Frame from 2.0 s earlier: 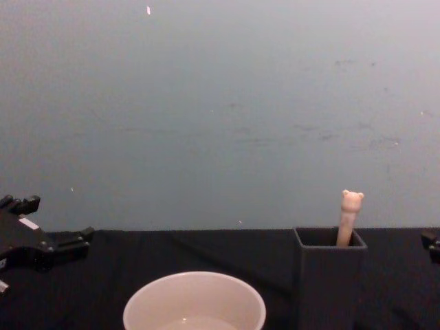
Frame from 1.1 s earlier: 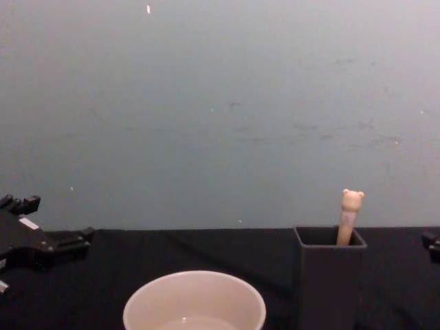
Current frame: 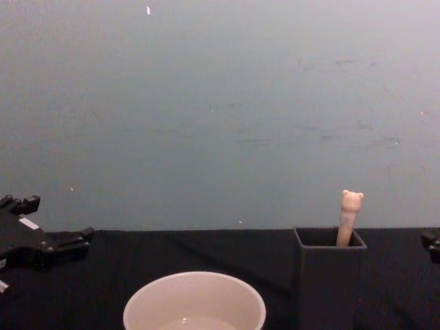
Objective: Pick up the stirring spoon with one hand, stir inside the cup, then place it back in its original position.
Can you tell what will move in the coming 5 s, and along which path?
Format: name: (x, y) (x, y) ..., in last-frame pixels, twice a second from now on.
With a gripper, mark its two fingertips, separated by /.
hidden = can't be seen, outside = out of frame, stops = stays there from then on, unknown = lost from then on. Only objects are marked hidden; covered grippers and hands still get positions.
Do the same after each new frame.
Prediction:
spoon with pink bear handle: (340, 264) (340, 264) (340, 264) (340, 264) (340, 264) (340, 264) (340, 264) (339, 265) (338, 265) (340, 228) (334, 157)
robot's right gripper: (430, 239)/outside (417, 217)/outside (382, 201)/(418, 177) (335, 210)/(366, 185) (316, 215)/(346, 191) (315, 219)/(345, 194) (317, 215)/(341, 195) (325, 209)/(336, 201) (328, 208)/(335, 202) (333, 170)/(340, 165) (345, 83)/(352, 79)

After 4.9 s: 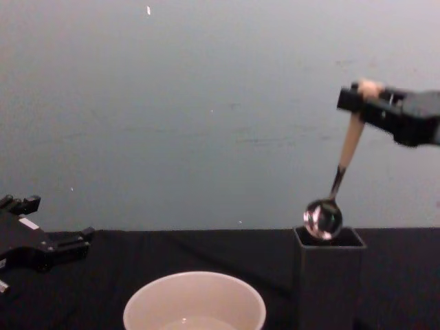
spoon with pink bear handle: (344, 162) (294, 139) (239, 211) (210, 255) (205, 264) (227, 269) (210, 285) (196, 270) (208, 263) (221, 270) (199, 284)
robot's right gripper: (345, 99)/(353, 95) (296, 71)/(304, 67) (227, 143)/(236, 137) (196, 198)/(205, 190) (188, 209)/(197, 201) (215, 209)/(223, 201) (202, 228)/(211, 219) (178, 210)/(187, 203) (196, 207)/(205, 200) (215, 214)/(224, 206) (190, 229)/(200, 220)

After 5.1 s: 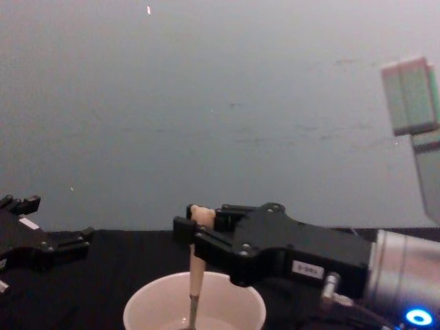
spoon with pink bear handle: (195, 287) (205, 261) (225, 260) (206, 282) (197, 275) (210, 261) (228, 270) (229, 275) (221, 270) (212, 266) (227, 216)
robot's right gripper: (182, 226)/(191, 217) (191, 205)/(200, 198) (212, 204)/(222, 197) (209, 224)/(218, 216) (172, 219)/(183, 211) (201, 206)/(210, 199) (221, 207)/(230, 200) (195, 229)/(205, 220) (172, 214)/(182, 206) (200, 209)/(210, 202) (209, 181)/(219, 174)

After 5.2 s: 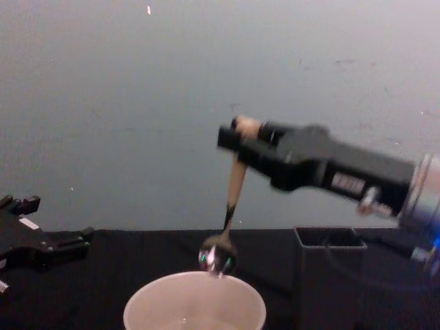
spoon with pink bear handle: (232, 197) (297, 126) (350, 132) (356, 169) (345, 212) (335, 239) (334, 250) (333, 259) (338, 261) (343, 265) (342, 264)
robot's right gripper: (225, 136)/(235, 130) (297, 60)/(306, 55) (355, 65)/(363, 59) (358, 105)/(366, 99) (340, 152)/(348, 146) (329, 179)/(338, 174) (327, 193)/(335, 189) (326, 200)/(334, 196) (324, 199)/(335, 194) (313, 203)/(342, 189) (311, 199)/(349, 181)

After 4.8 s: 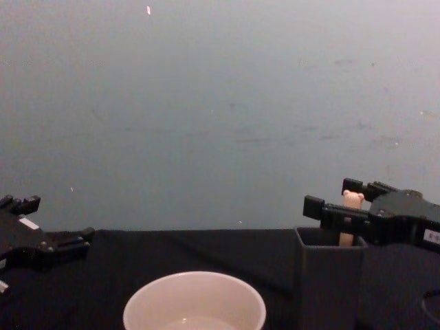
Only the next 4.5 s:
robot's right gripper: (309, 206)/(347, 187) (344, 121)/(389, 110) (387, 193)/(439, 179) (377, 231)/(428, 215) stops

